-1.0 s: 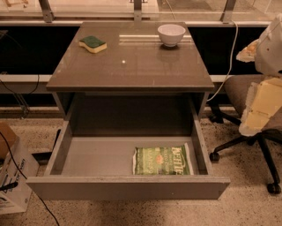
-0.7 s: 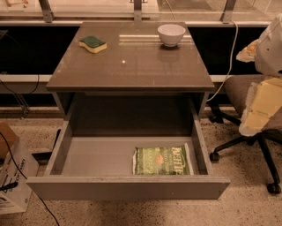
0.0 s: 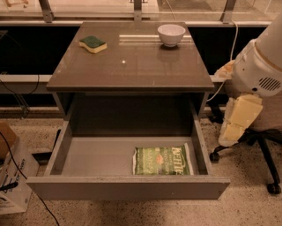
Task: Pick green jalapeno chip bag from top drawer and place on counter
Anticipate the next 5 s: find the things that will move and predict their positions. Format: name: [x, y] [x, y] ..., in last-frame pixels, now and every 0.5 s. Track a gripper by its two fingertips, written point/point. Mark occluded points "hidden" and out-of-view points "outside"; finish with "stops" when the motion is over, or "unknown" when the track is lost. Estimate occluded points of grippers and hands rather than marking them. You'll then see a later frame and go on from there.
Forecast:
green jalapeno chip bag: [162, 161] [162, 161] [162, 161] [162, 161] [162, 161] [162, 161] [162, 161] [162, 161] [162, 161] [162, 158] [163, 150]
robot gripper: [225, 143]/[217, 74] [212, 147]/[205, 84] [199, 151]/[195, 93] [188, 154]/[185, 102] [177, 158]/[175, 111] [174, 162]/[172, 121] [172, 167]/[170, 130] [174, 172]/[173, 140] [174, 171]/[175, 147] [175, 163]/[176, 151] [176, 150]/[178, 139]

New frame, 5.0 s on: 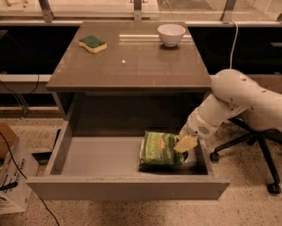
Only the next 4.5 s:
green jalapeno chip bag: [163, 150] [164, 118] [162, 98] [159, 85] [156, 72] [149, 65] [142, 57] [138, 52] [139, 52] [142, 54]
robot gripper: [176, 150]/[178, 139] [180, 119]/[182, 108] [179, 100]/[181, 89] [176, 87]/[179, 76] [174, 75]/[176, 63] [166, 67]/[168, 56] [158, 59]/[160, 49] [152, 56]/[156, 44] [149, 60]/[157, 42] [148, 68]/[162, 39]

